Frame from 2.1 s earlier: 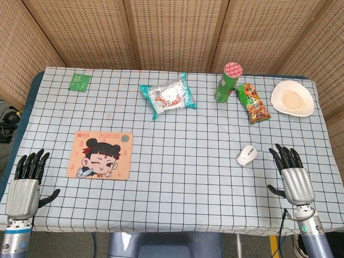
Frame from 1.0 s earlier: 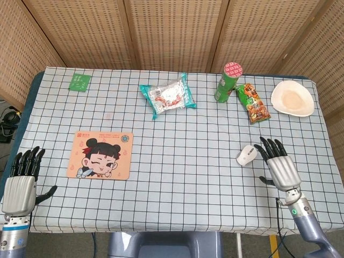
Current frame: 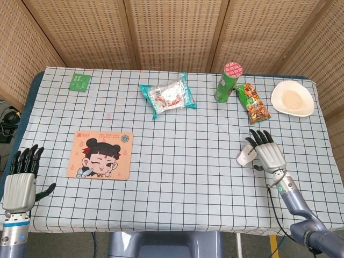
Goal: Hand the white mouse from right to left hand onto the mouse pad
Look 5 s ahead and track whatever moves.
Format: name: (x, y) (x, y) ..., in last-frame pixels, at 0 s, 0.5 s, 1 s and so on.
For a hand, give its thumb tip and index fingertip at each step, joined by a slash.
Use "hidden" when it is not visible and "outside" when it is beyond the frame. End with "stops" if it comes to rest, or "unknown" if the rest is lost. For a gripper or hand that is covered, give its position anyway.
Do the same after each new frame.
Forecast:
white computer mouse: (247, 155) (247, 155) (246, 155) (244, 153) (230, 151) (197, 158) (173, 169) (169, 176) stops
left robot hand: (55, 184)/(43, 147) (55, 184)/(43, 147) (55, 184)/(44, 147) (55, 183)/(43, 147) (54, 183)/(42, 146) (53, 182)/(40, 146) (52, 182)/(39, 145) (52, 182)/(38, 145) (51, 181)/(38, 145) (51, 181)/(36, 144) (54, 182)/(40, 145)
right robot hand: (254, 167)/(246, 138) (250, 166)/(241, 139) (248, 163)/(241, 140) (244, 163)/(238, 147) (231, 161)/(223, 145) (200, 166)/(188, 152) (177, 175)/(161, 169) (173, 181)/(154, 180) (165, 183)/(148, 178) (157, 184)/(143, 173) (184, 173)/(171, 155)

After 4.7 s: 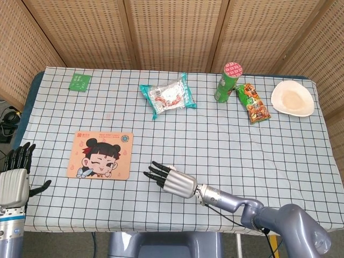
white computer mouse: (169, 178) (169, 178) (169, 178) (169, 178) (169, 178) (169, 178) (169, 178) (168, 177) (155, 167) (125, 166) (102, 165)
left robot hand: (51, 181)/(35, 144) (56, 182)/(43, 146) (68, 182)/(63, 145) (100, 175)/(112, 145) (137, 174)/(164, 156) (160, 172)/(177, 164) (163, 179)/(187, 171) (162, 179)/(182, 174) (148, 169)/(167, 164) (118, 169)/(137, 165) (96, 169)/(114, 165)
right robot hand: (157, 183)/(144, 173) (201, 166)/(189, 143) (241, 163)/(238, 132) (260, 165)/(264, 132) (268, 160)/(275, 127) (271, 158)/(281, 125) (274, 157)/(284, 124) (275, 156)/(286, 123) (274, 156)/(285, 124) stops

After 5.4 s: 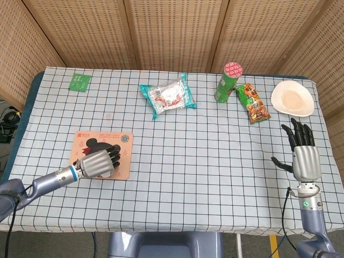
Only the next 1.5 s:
white computer mouse: (109, 165) (116, 163) stops
left robot hand: (102, 168)/(119, 164) (106, 169)/(127, 162) (104, 170)/(129, 157) (99, 170)/(122, 149)

